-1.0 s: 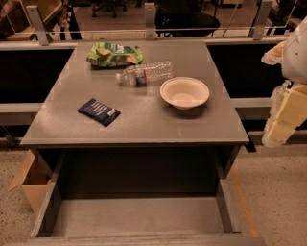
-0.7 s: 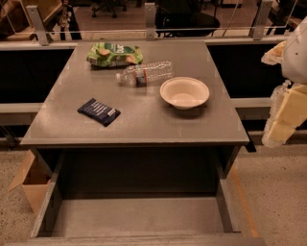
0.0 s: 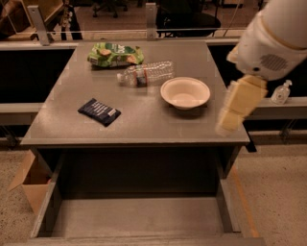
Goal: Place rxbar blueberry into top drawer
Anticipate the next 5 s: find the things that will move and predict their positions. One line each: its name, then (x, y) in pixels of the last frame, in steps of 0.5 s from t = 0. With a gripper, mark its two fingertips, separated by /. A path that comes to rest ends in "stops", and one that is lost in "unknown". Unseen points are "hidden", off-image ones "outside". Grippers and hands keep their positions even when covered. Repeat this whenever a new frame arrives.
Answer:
robot gripper: (223, 132)/(230, 58) (167, 128)/(182, 57) (147, 129)/(163, 60) (138, 128)/(155, 63) (121, 124)/(138, 66) (104, 120)/(121, 70) (95, 122)/(113, 75) (91, 126)/(108, 81) (91, 130)/(106, 92) (93, 124)/(103, 100) (95, 118)/(100, 108)

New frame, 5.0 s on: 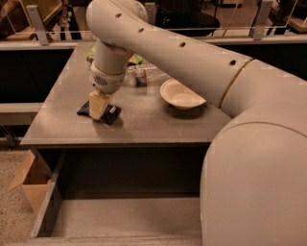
dark blue rxbar snack bar: (99, 111) (101, 109) (104, 106) (109, 110) (110, 126) (112, 149) (114, 173) (117, 191) (119, 201) stops
robot gripper: (95, 118)/(100, 108) (98, 116)/(103, 106) (101, 113)/(105, 103) (108, 118)/(111, 108) (109, 135)/(112, 123) (111, 159)/(114, 147) (113, 183)/(116, 171) (115, 202)/(118, 190) (118, 212)/(120, 200) stops

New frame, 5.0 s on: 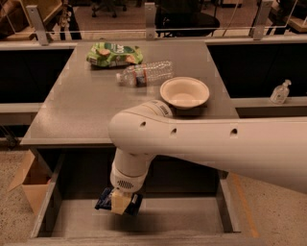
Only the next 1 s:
dark blue rxbar snack bar: (118, 201) (124, 207) (129, 213)
robot gripper: (117, 212)/(119, 201) (127, 224)/(135, 194) (137, 235)/(151, 187)

